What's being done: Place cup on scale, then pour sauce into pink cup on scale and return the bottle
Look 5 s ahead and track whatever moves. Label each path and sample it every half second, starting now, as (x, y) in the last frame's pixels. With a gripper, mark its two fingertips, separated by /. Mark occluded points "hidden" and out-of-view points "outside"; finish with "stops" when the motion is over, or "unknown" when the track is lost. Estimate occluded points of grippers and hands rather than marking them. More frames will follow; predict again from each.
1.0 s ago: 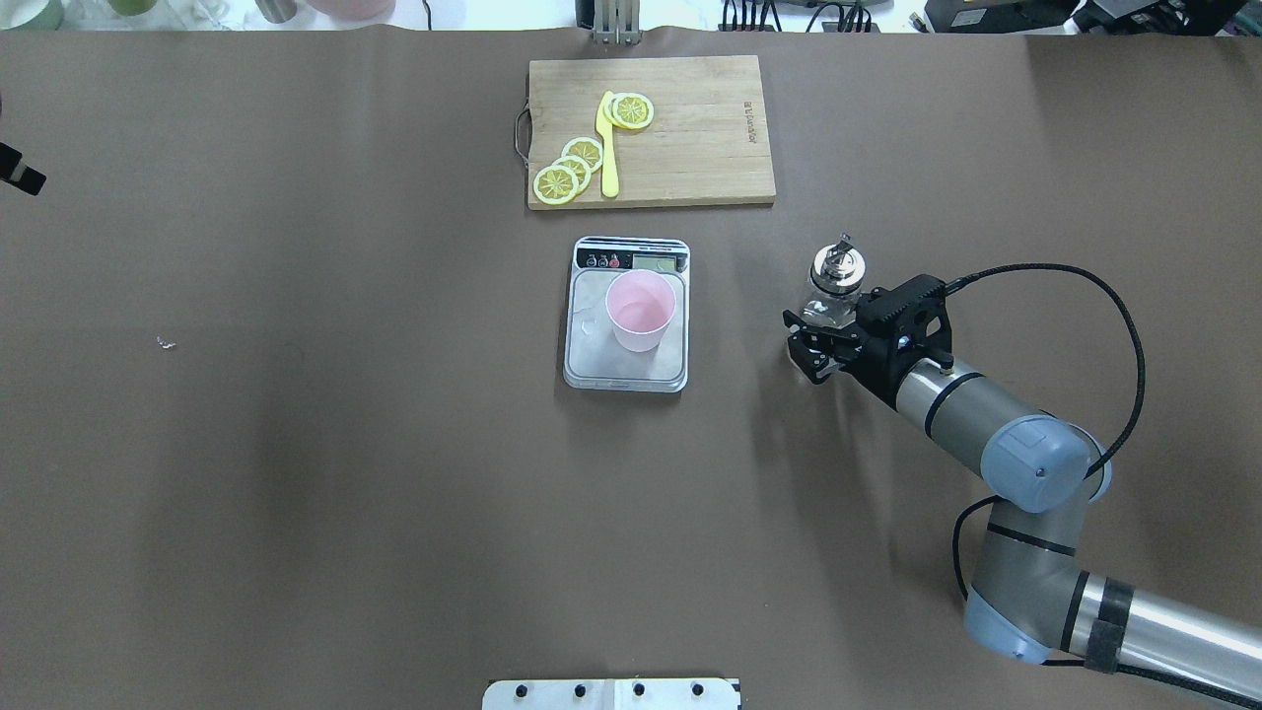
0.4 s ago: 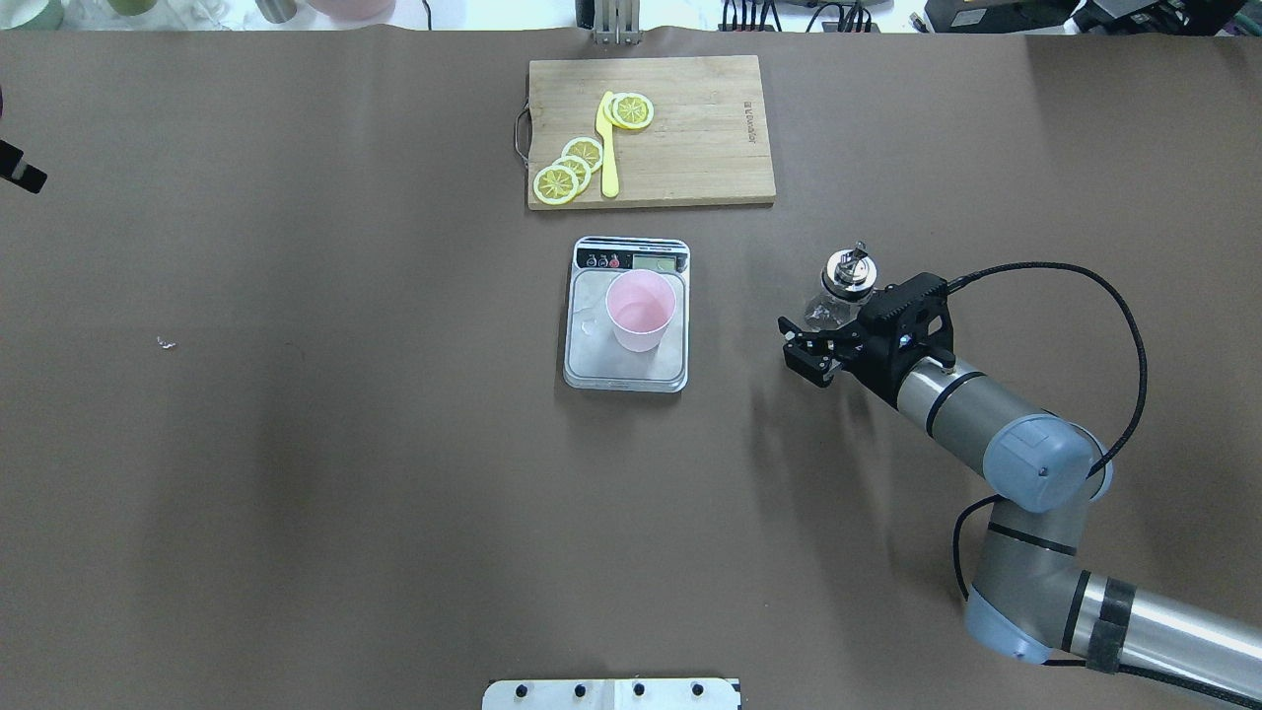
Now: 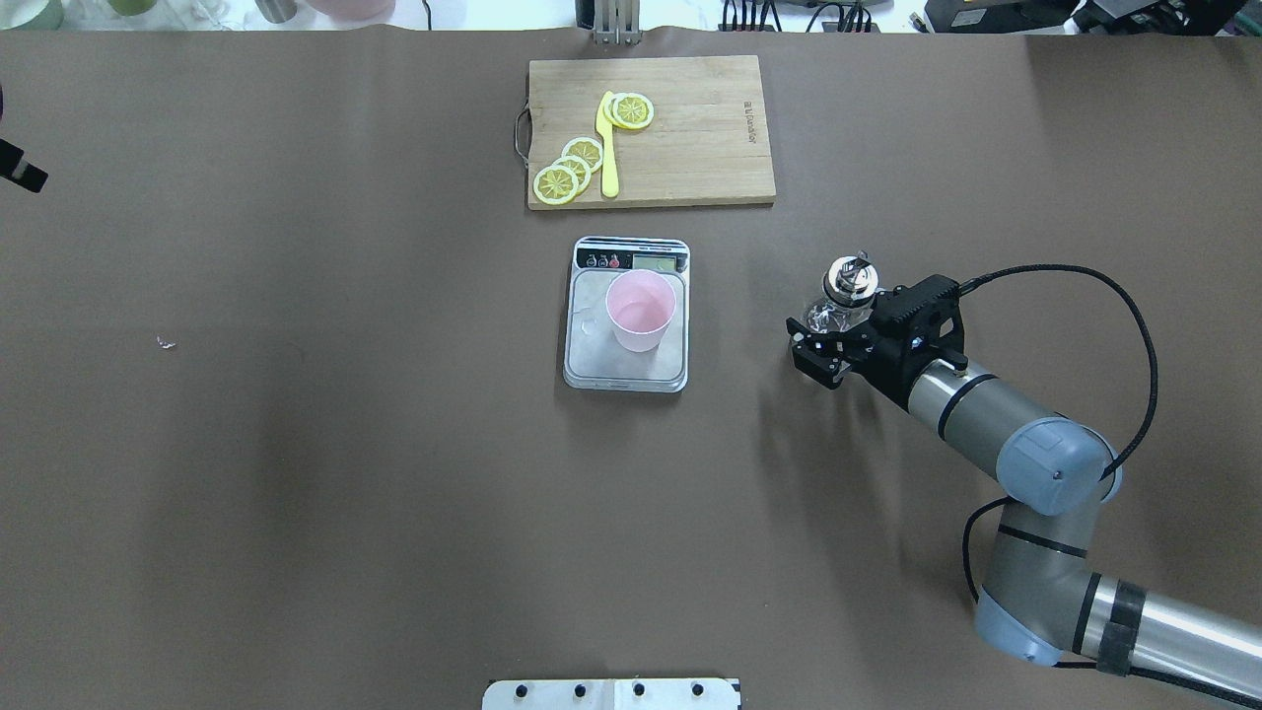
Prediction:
robot's left gripper: outside/(40, 183) outside/(40, 183) outside/(40, 182) outside/(39, 183) outside/(40, 182) outside/(39, 183) outside/(33, 182) outside outside outside outside
robot's right gripper: (794, 323)/(855, 289) (809, 319)/(871, 286) (811, 335)/(874, 304) (819, 357)/(882, 324) (865, 380)/(930, 345) (948, 383)/(1013, 346) (1016, 300)/(1084, 271) (1045, 204)/(1111, 182) (1123, 142)/(1189, 132) (1177, 167)/(1243, 165) outside

